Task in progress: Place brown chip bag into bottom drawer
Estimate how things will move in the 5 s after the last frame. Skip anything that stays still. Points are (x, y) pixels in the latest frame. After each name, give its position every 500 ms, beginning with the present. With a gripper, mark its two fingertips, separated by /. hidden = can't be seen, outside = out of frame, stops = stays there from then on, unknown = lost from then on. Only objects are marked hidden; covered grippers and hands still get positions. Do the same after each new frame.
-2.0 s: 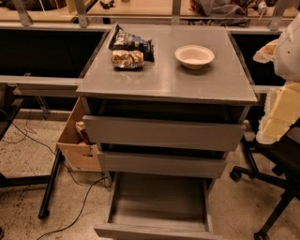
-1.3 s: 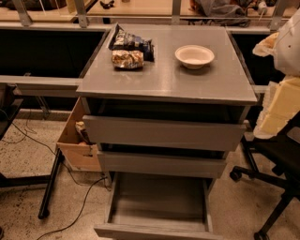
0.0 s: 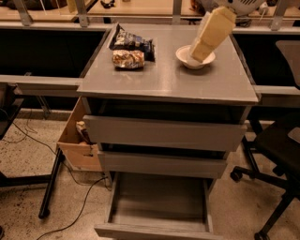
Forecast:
robot gripper: (193, 63)/(204, 23) (157, 50)/(172, 20) (145, 45)/(160, 20) (143, 44)/(157, 21) (140, 46)/(152, 25) (125, 42)/(138, 25) (113, 44)/(127, 29) (114, 55)/(126, 40) (114, 67)/(126, 51) (114, 69)/(126, 53) (115, 70)/(126, 54)

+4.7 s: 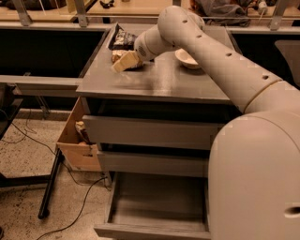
shiny brown chip bag: (127, 60) (127, 60) (127, 60) (126, 60) (122, 62) (131, 61) (140, 60) (146, 71) (146, 88) (142, 104) (138, 121)
robot gripper: (114, 70)/(126, 54) (115, 70)/(126, 54) (115, 70)/(126, 54) (118, 70)/(126, 55) (122, 67)/(127, 56) (131, 67)/(136, 55) (141, 67)/(146, 53) (147, 79)/(154, 64) (147, 96)/(154, 78) (144, 113)/(152, 94) (142, 130)/(150, 110)

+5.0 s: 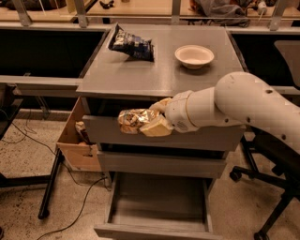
shiny brown chip bag: (138, 121) (126, 128) (120, 137) (118, 147) (116, 157) (116, 178) (123, 192) (131, 201) (138, 208) (139, 208) (140, 205)
robot gripper: (142, 130)/(150, 110) (129, 135)/(136, 116) (123, 144)/(129, 126) (121, 153)/(126, 138) (119, 163)/(122, 150) (119, 184)/(122, 171) (124, 197)/(127, 185) (133, 206)/(135, 195) (139, 213)/(142, 202) (140, 213)/(143, 203) (140, 210)/(143, 200)

